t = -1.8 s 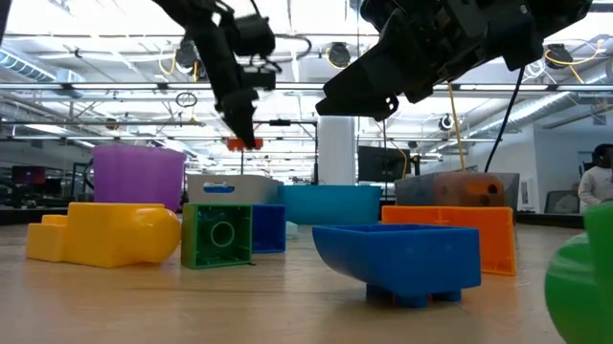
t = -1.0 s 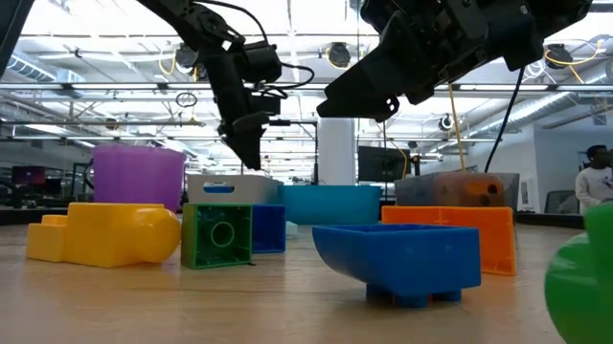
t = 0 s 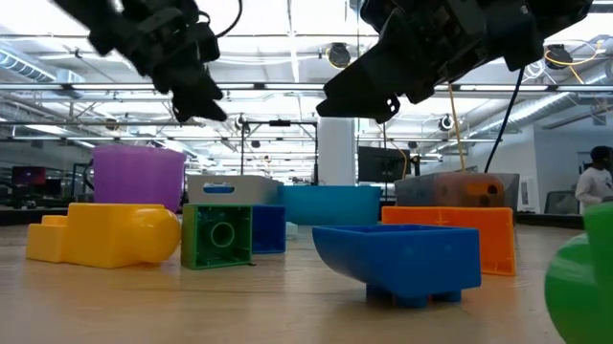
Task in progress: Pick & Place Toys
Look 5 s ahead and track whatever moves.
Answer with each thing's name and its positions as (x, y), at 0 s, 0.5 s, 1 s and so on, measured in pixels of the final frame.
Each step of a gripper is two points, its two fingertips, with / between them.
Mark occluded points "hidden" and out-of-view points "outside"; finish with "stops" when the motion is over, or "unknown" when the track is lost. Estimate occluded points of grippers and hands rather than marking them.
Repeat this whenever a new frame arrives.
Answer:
large orange toy block: (448, 239) (448, 239) (448, 239) (448, 239) (444, 237) (433, 234) (423, 232) (413, 226) (401, 216) (389, 206) (343, 109)
robot's left gripper: (226, 119)/(221, 99) (225, 41)/(199, 5) (194, 26)/outside (173, 22)/outside (173, 24)/outside (171, 28)/outside (170, 33)/outside (169, 35)/outside (170, 35)/outside (172, 34)/outside (213, 24)/outside
robot's right gripper: (322, 88)/(316, 107) (371, 28)/(355, 56) (358, 67)/(347, 92) (418, 161)/(408, 157) (441, 212)/(435, 189) (438, 219)/(435, 192) (424, 217)/(424, 193) (406, 207)/(407, 200) (401, 196)/(401, 195) (394, 185)/(394, 185) (355, 95)/(355, 95)

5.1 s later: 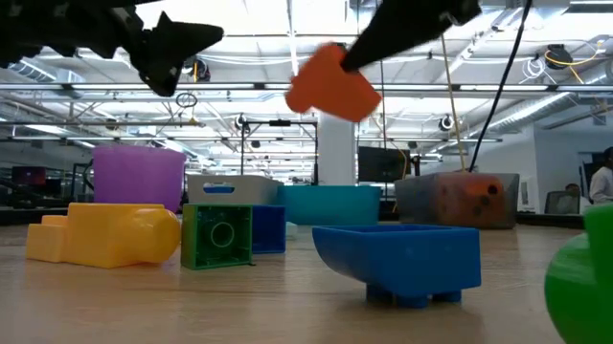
large orange toy block: (332, 85) (290, 49) (286, 46) (282, 43) (281, 38) (283, 36) (281, 35) (267, 81) (258, 115) (255, 122) (266, 158)
robot's left gripper: (220, 30)/outside outside (312, 4)/outside (310, 62)/(296, 57) (310, 56)/(301, 52) (312, 52)/(302, 46) (310, 50)/(299, 46) (282, 92)/(271, 108) (262, 110)/(261, 120) (255, 122)/(258, 126) (269, 168)/(273, 172)
robot's right gripper: (343, 69)/(343, 69) (306, 35)/(306, 35) (306, 37)/(306, 37) (300, 27)/(300, 27) (298, 25)/(299, 26) (296, 5)/(303, 16) outside outside (356, 63)/(358, 68) (339, 111)/(344, 111) (338, 117)/(341, 118)

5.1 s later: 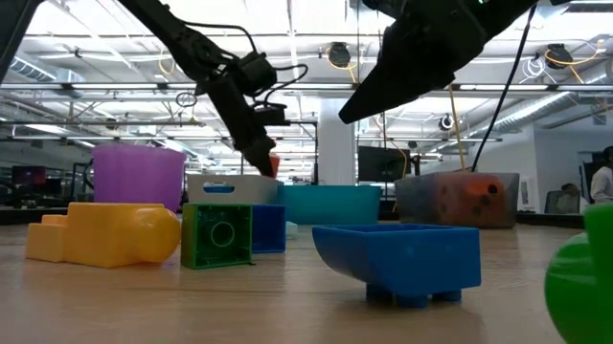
green square toy block: (216, 235) (216, 235) (216, 235) (216, 235) (216, 235) (216, 235) (216, 235) (214, 235) (211, 231) (206, 230) (201, 229)
robot's left gripper: (269, 171)/(272, 175) (256, 173)/(265, 179) (233, 107)/(239, 108) (208, 120)/(210, 105) (206, 96)/(191, 70) (186, 99)/(150, 65) (215, 93)/(187, 71) (194, 112)/(153, 77) (177, 107)/(126, 65) (177, 113)/(127, 74) (176, 115)/(126, 77)
robot's right gripper: (339, 117)/(342, 119) (342, 117)/(343, 118) (341, 116)/(342, 118) (297, 70)/(303, 76) (286, 65)/(291, 74) (275, 61)/(274, 77) (276, 109)/(266, 117) (217, 206)/(213, 189) (217, 232)/(210, 216) (212, 221)/(210, 216) (206, 210)/(206, 210)

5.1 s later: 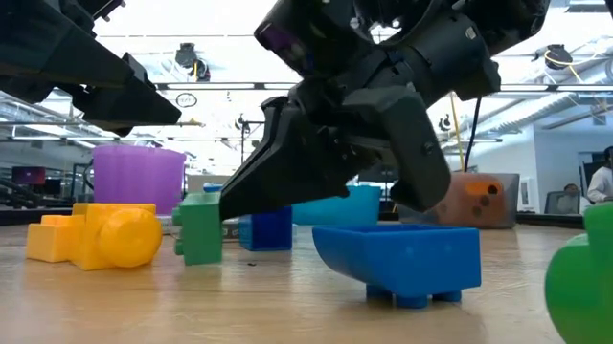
green square toy block: (200, 228) (219, 152) (236, 91) (238, 84) (236, 77) (239, 79) (265, 114) (245, 144) (237, 162) hidden hidden
robot's left gripper: (176, 115)/(126, 77) (214, 110)/(203, 71) (256, 93)/(254, 39) (258, 93)/(254, 38) (257, 91)/(254, 45) (258, 87)/(255, 51) (288, 120)/(295, 105) (252, 147)/(261, 145) (240, 159)/(250, 157) (240, 158)/(253, 156) (235, 166)/(242, 159)
robot's right gripper: (208, 205)/(208, 205) (232, 88)/(232, 88) (246, 77)/(246, 77) (250, 69)/(250, 69) (247, 58)/(247, 58) (255, 62)/(257, 55) (313, 34)/(313, 24) (323, 48)/(322, 39) (329, 79)/(328, 67) stops

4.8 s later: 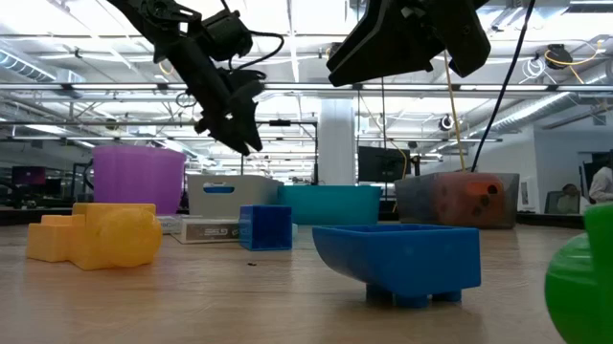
yellow block with round stud: (116, 236) (116, 236) (116, 236) (116, 236) (117, 236) (128, 234) (136, 233) (136, 233) (137, 233) (144, 222) (193, 141)
robot's left gripper: (250, 155)/(261, 150) (216, 168)/(219, 160) (213, 118)/(202, 100) (165, 92)/(129, 65) (139, 187)/(99, 159) (158, 197)/(133, 170) (192, 166)/(154, 153) (170, 159)/(104, 154) (188, 207)/(101, 216) (186, 244)/(116, 259) (205, 82)/(171, 67)
robot's right gripper: (329, 79)/(328, 67) (329, 79)/(328, 67) (329, 79)/(328, 69) (296, 12)/(290, 21) (297, 23)/(292, 30) (297, 23)/(292, 30) (298, 28)/(293, 34) stops

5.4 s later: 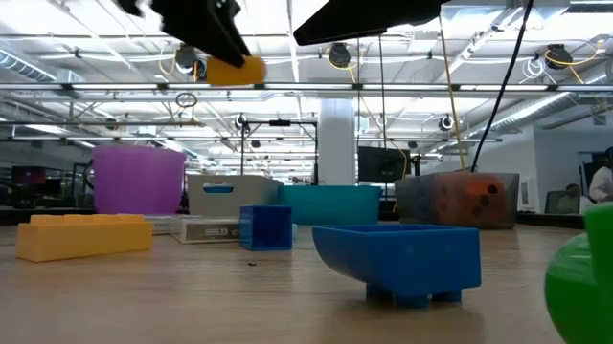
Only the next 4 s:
yellow block with round stud: (236, 71) (249, 119) (252, 151) (256, 172) hidden hidden hidden hidden hidden
robot's left gripper: (251, 66)/(243, 66) (253, 119)/(255, 119) (261, 155)/(264, 155) (261, 175)/(267, 175) (252, 171)/(265, 170) (234, 111)/(244, 105) (190, 96)/(194, 81) (171, 129)/(159, 100) (139, 102)/(108, 62)
robot's right gripper: (299, 30)/(294, 36) (299, 31)/(294, 36) (295, 38)/(291, 43) (295, 38)/(291, 43) (295, 38)/(291, 43) (296, 39)/(292, 44) (296, 38)/(292, 44) (295, 37)/(291, 43) (290, 44)/(288, 52)

